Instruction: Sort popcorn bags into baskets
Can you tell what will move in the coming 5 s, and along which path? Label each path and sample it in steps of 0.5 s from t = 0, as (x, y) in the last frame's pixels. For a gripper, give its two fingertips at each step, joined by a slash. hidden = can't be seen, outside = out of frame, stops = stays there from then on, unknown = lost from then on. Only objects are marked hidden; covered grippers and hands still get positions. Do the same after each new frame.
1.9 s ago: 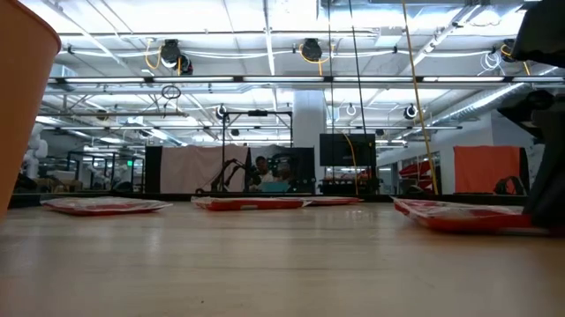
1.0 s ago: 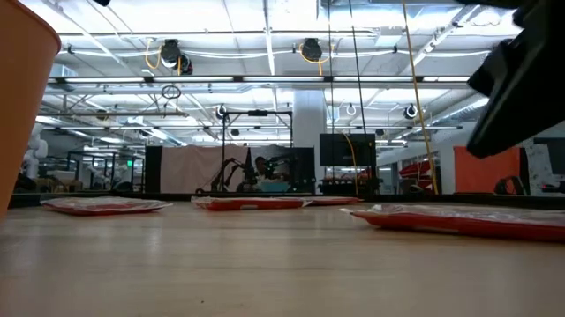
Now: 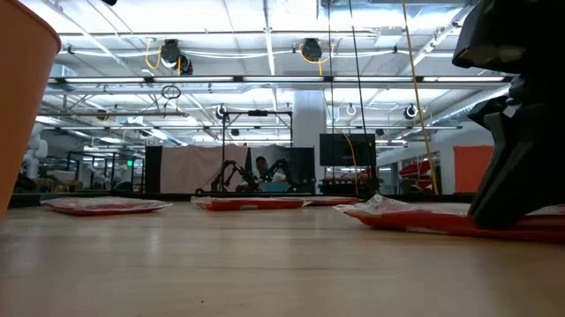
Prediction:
red popcorn bag: (470, 221) (446, 225) (446, 225) (446, 225) (442, 224) (445, 223) (446, 223) (442, 222) (399, 201) (345, 176) (307, 151)
orange plastic basket: (18, 101) (18, 101) (18, 101) (18, 101) (18, 101) (18, 101) (18, 101) (18, 101) (18, 101) (18, 101) (28, 109)
robot's left gripper: outside outside (187, 5)/outside (196, 10)/(187, 2) (197, 12)/(188, 3) (210, 23)/(203, 16) (203, 20)/(195, 14) (208, 21)/(200, 15) (217, 29)/(212, 25) (223, 32)/(210, 28) (255, 76)/(231, 92)
robot's right gripper: (491, 217)/(489, 216) (413, 180)/(413, 180) (431, 131)/(429, 133) outside/(554, 160) outside/(538, 215) (442, 148)/(442, 148) (521, 173)/(493, 169) (529, 232)/(484, 207) (435, 192)/(434, 191) (346, 133)/(346, 133) (307, 81)/(307, 81)

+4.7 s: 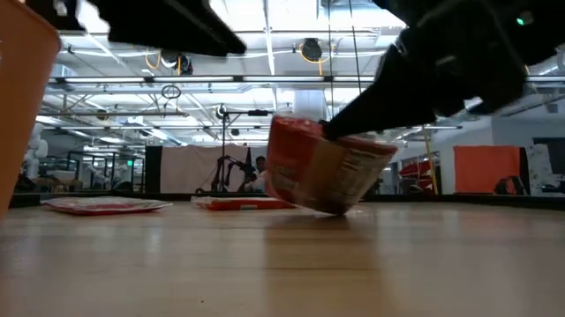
red popcorn bag: (324, 166) (296, 141) (271, 116) (245, 79) (181, 26) hidden hidden hidden hidden hidden hidden
orange plastic basket: (18, 101) (34, 113) (48, 123) stops
robot's left gripper: (243, 51)/(224, 55) (248, 73)/(226, 87) (252, 86)/(239, 92) (236, 82)/(234, 82) outside outside outside outside outside outside outside
robot's right gripper: (325, 119)/(325, 119) (303, 64)/(303, 64) (290, 23)/(290, 23) outside outside (146, 2)/(159, 24) (73, 56)/(74, 57) (68, 42)/(69, 44) (35, 51)/(36, 52) outside/(2, 4) outside

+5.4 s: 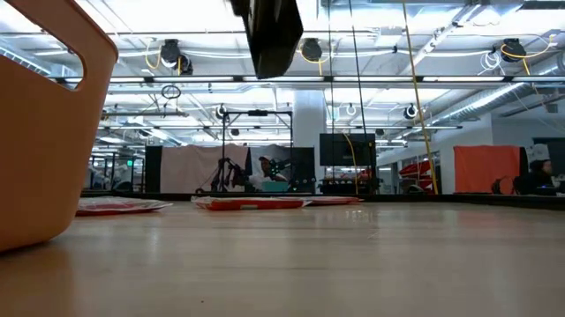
red popcorn bag: hidden hidden hidden hidden hidden (11, 16) (11, 37) hidden hidden hidden hidden
robot's right gripper: outside outside outside outside outside (217, 1)/(217, 2) (230, 4)/(230, 5) outside/(232, 1) outside/(232, 1) (233, 4)/(233, 5) outside

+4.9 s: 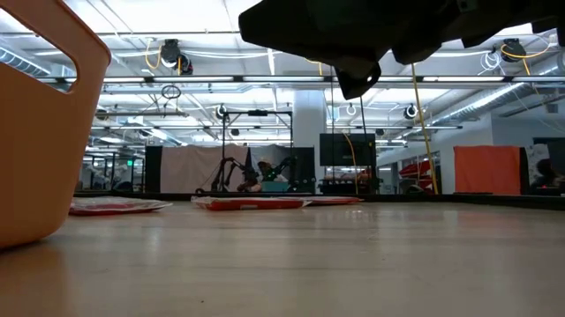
red popcorn bag: (252, 203) (252, 203) (252, 203) (252, 203) (252, 203) (252, 203) (251, 203) (250, 203) (242, 199) (214, 181) (206, 173)
robot's left gripper: outside outside outside outside outside (100, 21)/(98, 20) (135, 51)/(134, 50) (156, 60)/(155, 60) (172, 74)/(172, 74) (206, 123)/(206, 130) (208, 158)/(207, 173)
robot's right gripper: (235, 2)/(235, 4) outside (233, 10)/(233, 11) (217, 29)/(218, 29) (215, 110)/(216, 110) (264, 164)/(267, 162) (306, 195)/(307, 190) (303, 206)/(304, 203) (297, 196)/(298, 196) (255, 152)/(255, 152) (241, 132)/(241, 132)

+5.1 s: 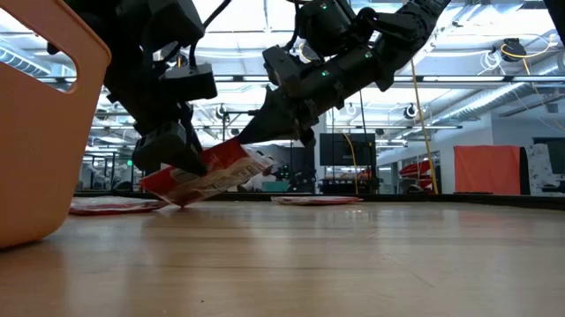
red popcorn bag: (206, 173) (207, 172) (199, 167) (178, 127) (133, 61) hidden hidden hidden (7, 37) hidden hidden
robot's left gripper: (205, 158)/(204, 173) (201, 167)/(200, 176) (200, 169)/(200, 172) (173, 128)/(172, 130) (122, 44)/(119, 43) outside outside outside outside outside outside
robot's right gripper: (240, 132)/(240, 132) (240, 131)/(240, 131) (240, 131)/(241, 132) (247, 78)/(253, 87) (274, 50)/(275, 56) outside outside outside stops

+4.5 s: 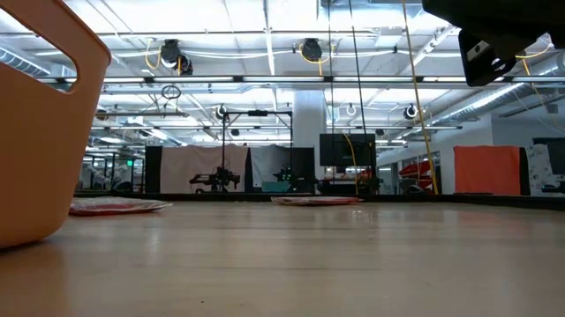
red popcorn bag: (106, 206) (106, 206) (106, 206) (106, 206) (106, 206) (106, 206) (106, 206) (106, 206) (106, 206) (118, 206) (166, 205)
robot's left gripper: outside outside outside outside outside (146, 20)/(139, 17) (157, 99)/(155, 100) (187, 106)/(189, 104) (117, 160)/(118, 160) (93, 200)/(99, 201) (177, 163)/(180, 162)
robot's right gripper: outside outside outside outside (377, 14)/(377, 14) (362, 29)/(362, 29) (318, 82)/(318, 82) (298, 143)/(298, 143) (290, 140)/(290, 140) (282, 128)/(282, 128) (280, 138)/(280, 139)

